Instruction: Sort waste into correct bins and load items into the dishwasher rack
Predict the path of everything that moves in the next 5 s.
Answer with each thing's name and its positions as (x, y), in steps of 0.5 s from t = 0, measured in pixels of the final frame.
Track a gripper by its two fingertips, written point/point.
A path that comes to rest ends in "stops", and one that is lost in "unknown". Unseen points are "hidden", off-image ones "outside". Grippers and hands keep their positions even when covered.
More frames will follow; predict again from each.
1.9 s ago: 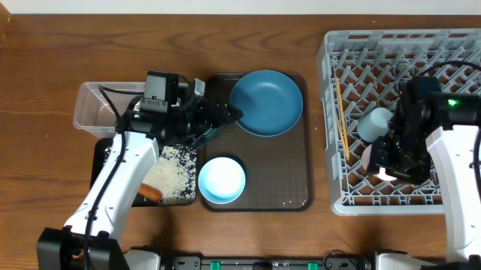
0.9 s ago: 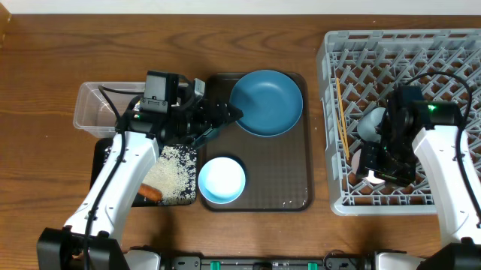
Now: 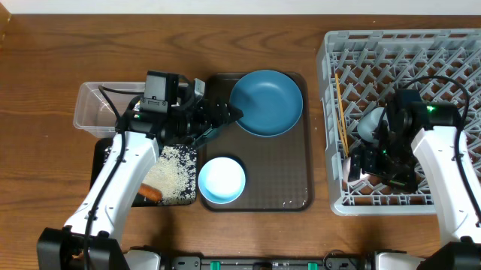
left gripper: (242, 113)/(240, 116) (242, 113)/(240, 116) (242, 113)/(240, 116) (224, 94)/(231, 102) (104, 97)/(133, 116) (98, 111)/(127, 130) stops
right gripper: (352, 180)/(358, 152) (342, 157)/(351, 130) (315, 153)/(321, 127) (298, 161)/(295, 133) (274, 167)/(269, 140) (238, 174)/(234, 151) (221, 185)/(217, 164) (213, 195)/(209, 176) (212, 195)/(207, 177) (204, 194)/(202, 178) (202, 190)/(206, 176)

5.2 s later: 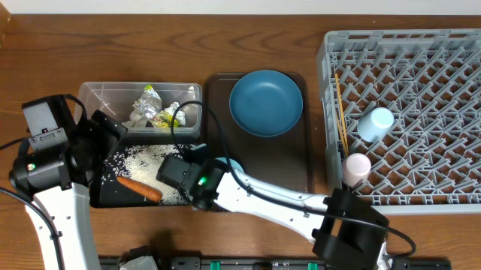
small light blue bowl: (222, 180) (222, 179) (225, 176) (228, 173) (230, 170) (234, 169) (243, 174) (248, 168) (272, 130) (350, 62) (387, 19)
right gripper: (201, 189)/(208, 175) (203, 188)/(211, 177) (206, 183)/(213, 176) (209, 179)/(216, 173) (212, 176)/(219, 170) (215, 173)/(222, 169) (220, 174)/(226, 171) (226, 171)/(231, 168) (255, 141)/(260, 136) (341, 77)/(340, 68) (377, 34)/(376, 25)

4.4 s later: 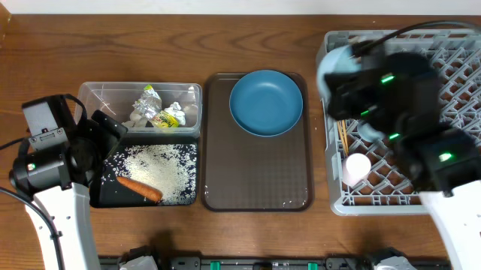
small light blue bowl: (339, 73) (392, 20) (365, 15) (351, 37) (365, 40) (370, 51) stops
right gripper: (331, 88)/(331, 78) (380, 36)/(380, 27) (362, 25)/(362, 18) (346, 41)/(349, 37) (358, 51)/(362, 47) (374, 61)/(377, 56) (382, 65)/(386, 59) (370, 55)/(374, 49) (355, 69)/(358, 46) (366, 73)/(368, 52) (329, 93)/(328, 73)

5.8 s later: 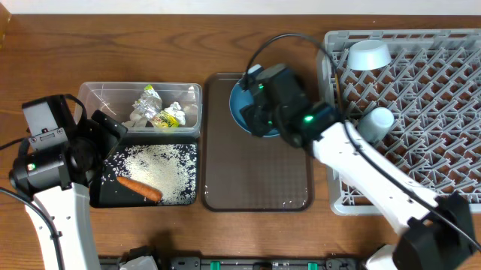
dark blue plate: (266, 103) (266, 103) (266, 103) (266, 103) (270, 104) (279, 85) (298, 60) (346, 63) (394, 67) (419, 75) (430, 86)
right gripper: (250, 132)/(242, 113) (245, 138)/(241, 116) (240, 145)/(241, 119) (239, 146)/(240, 120) (239, 144)/(241, 120) (255, 115)/(259, 99) (288, 77)/(293, 71) (343, 71)/(346, 66) (398, 65)/(400, 61) (429, 74)/(430, 69) (444, 92)/(446, 86)

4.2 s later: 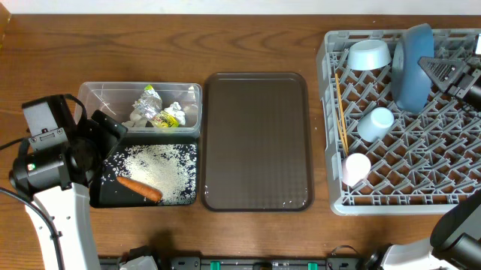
dark blue plate: (413, 68) (424, 80) (435, 91) (441, 97) (442, 97) (442, 97) (440, 101) (437, 112) (434, 124) stops
right gripper: (419, 62)/(421, 59) (435, 81)/(437, 76) (450, 100)/(453, 93) (459, 111)/(462, 103) outside (448, 107)/(451, 84) (418, 101)/(425, 74) (407, 106)/(409, 73) (402, 114)/(397, 76) (400, 119)/(391, 78) (400, 119)/(389, 78)

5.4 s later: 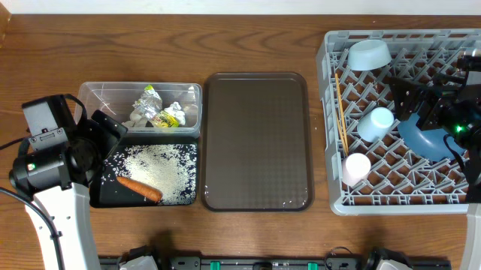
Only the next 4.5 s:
right gripper: (400, 119)/(389, 78) (380, 134)/(407, 97) (361, 149)/(425, 117) (385, 240)/(452, 206) (362, 191)/(421, 167) (354, 176)/(409, 162) (347, 161)/(397, 158) (343, 149)/(389, 152) stops

